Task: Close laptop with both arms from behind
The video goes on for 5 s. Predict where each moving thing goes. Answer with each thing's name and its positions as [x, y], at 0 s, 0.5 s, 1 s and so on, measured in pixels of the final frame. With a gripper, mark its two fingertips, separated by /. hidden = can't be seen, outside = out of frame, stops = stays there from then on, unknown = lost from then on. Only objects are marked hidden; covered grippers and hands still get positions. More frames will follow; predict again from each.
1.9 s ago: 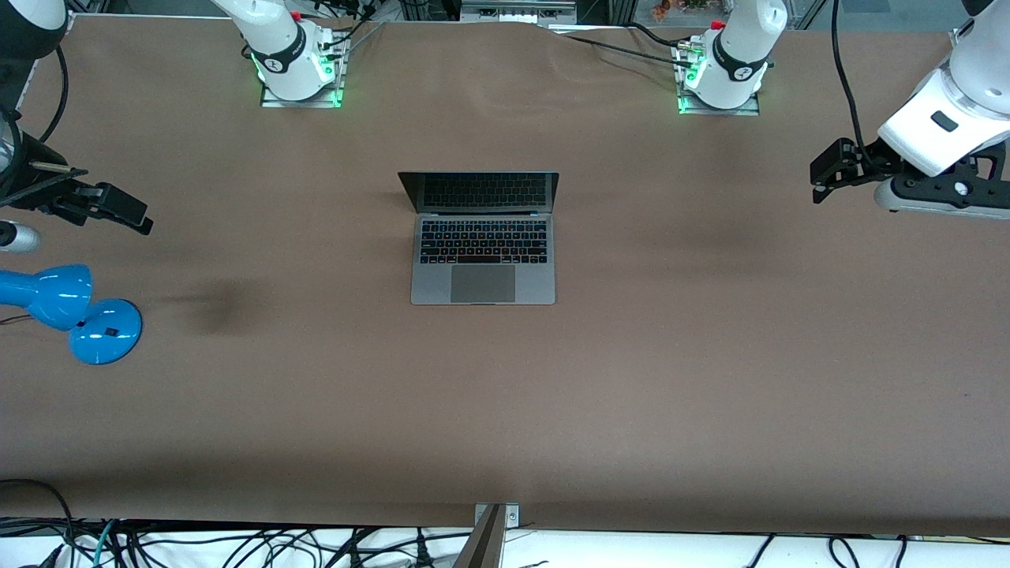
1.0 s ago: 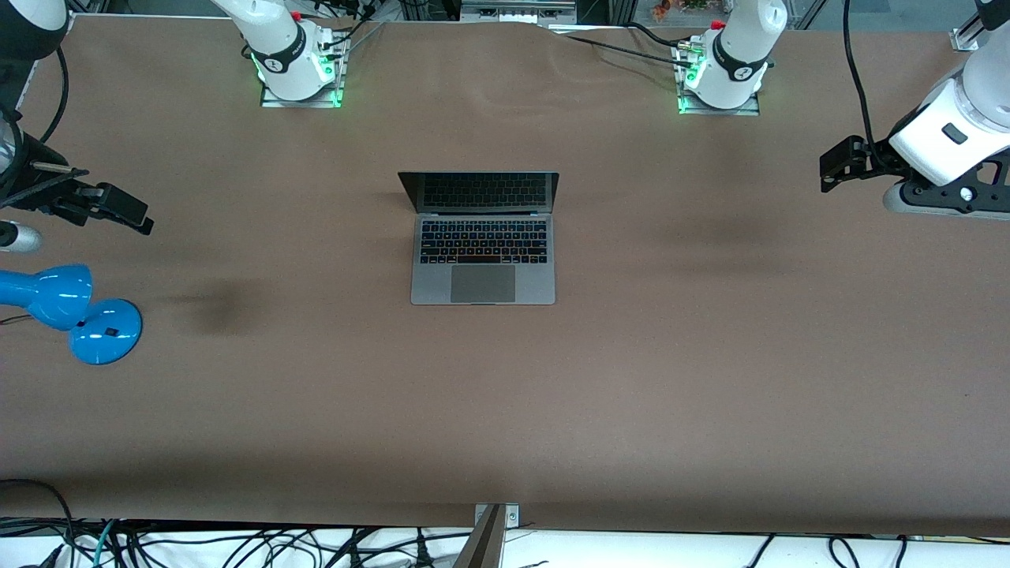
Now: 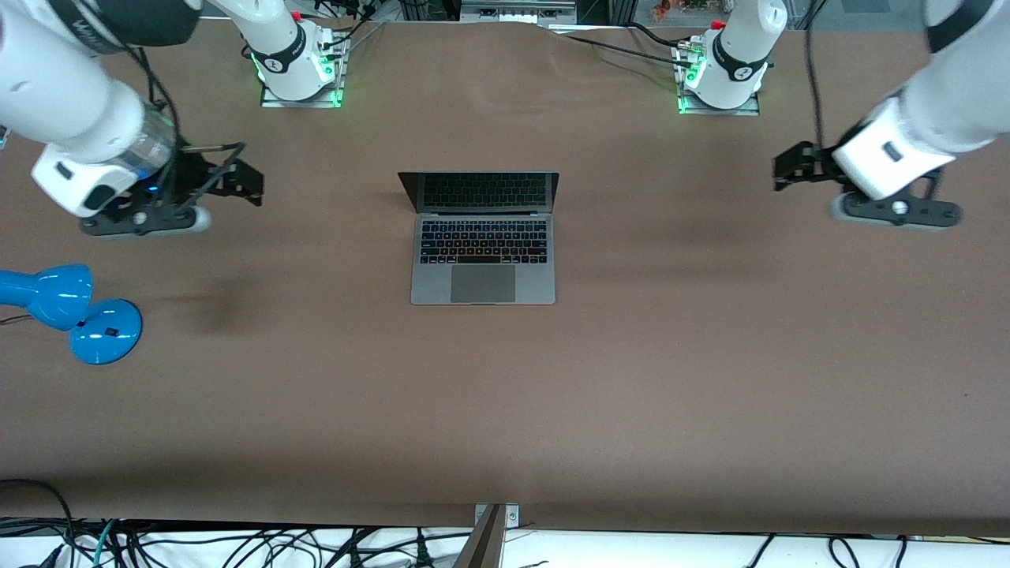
grey laptop: [481, 238] [481, 238] [481, 238] [481, 238] [481, 238] [481, 239] [481, 246] [481, 254] stops
robot's left gripper: [783, 185]/[846, 192] [661, 172]/[720, 172] [601, 163]/[655, 160] [549, 142]/[598, 136] [533, 133]/[550, 131] [534, 143]/[535, 143] [534, 150]/[535, 150] [544, 179]/[544, 179] [540, 209]/[540, 209] [539, 228]/[539, 228] [537, 244]/[537, 244]
robot's right gripper: [193, 206]/[253, 202] [293, 169]/[339, 162] [370, 133]/[372, 133] [392, 127]/[393, 127] [403, 148]/[403, 147] [411, 167]/[412, 167] [412, 183]/[412, 183] [414, 201]/[414, 201] [408, 215]/[408, 215] [406, 230]/[407, 230] [410, 246]/[411, 246]

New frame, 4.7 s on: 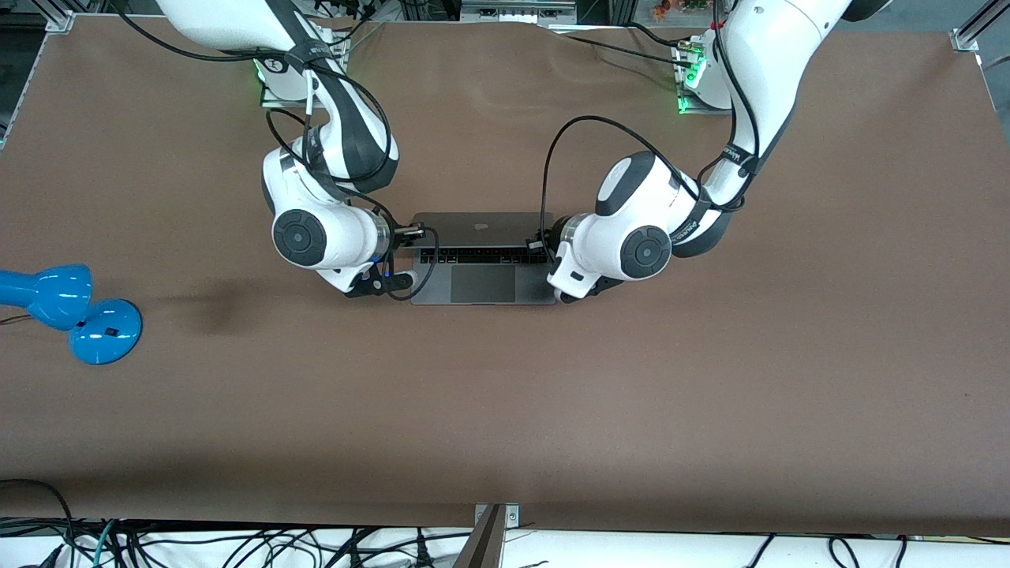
robot's left gripper: [539, 232]/[540, 232] [538, 249]/[538, 249] [538, 261]/[538, 261] [536, 270]/[536, 270] [534, 273]/[534, 272] [534, 274]/[534, 274] [534, 276]/[536, 276] [546, 279]/[571, 273] [613, 268]/[660, 265] [719, 255]/[773, 258] [775, 228]/[835, 229]
robot's right gripper: [408, 237]/[408, 236] [412, 252]/[413, 252] [417, 265]/[417, 265] [413, 281]/[414, 281] [415, 291]/[416, 290] [416, 292]/[416, 292] [409, 306]/[427, 303] [380, 307]/[420, 299] [281, 254]/[335, 250] [188, 203]/[252, 204] [116, 169]/[185, 173]

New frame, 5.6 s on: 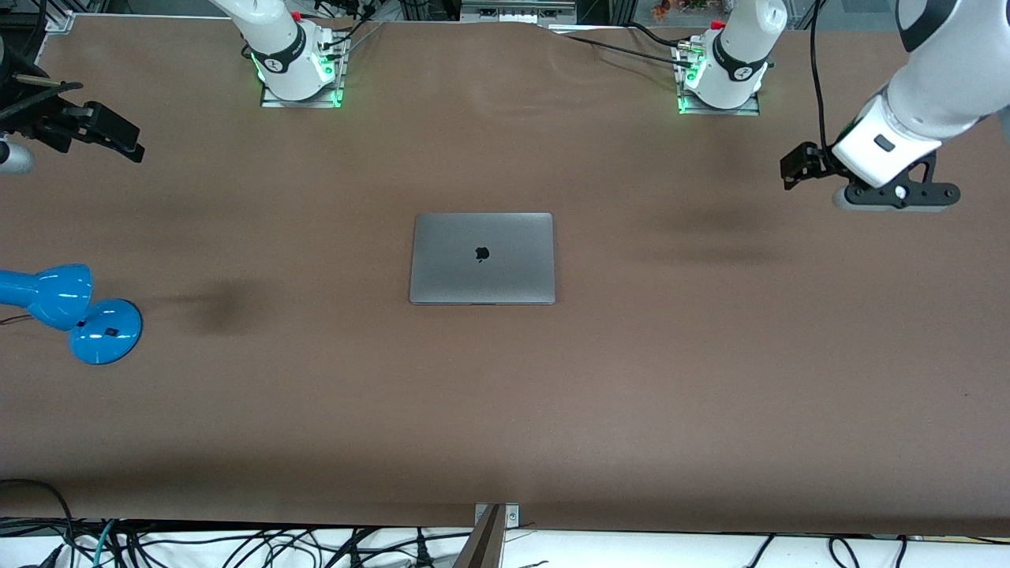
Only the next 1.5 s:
robot's left gripper: [787, 185]/[848, 185] [795, 165]/[857, 166] [790, 169]/[851, 172] [776, 179]/[837, 183]

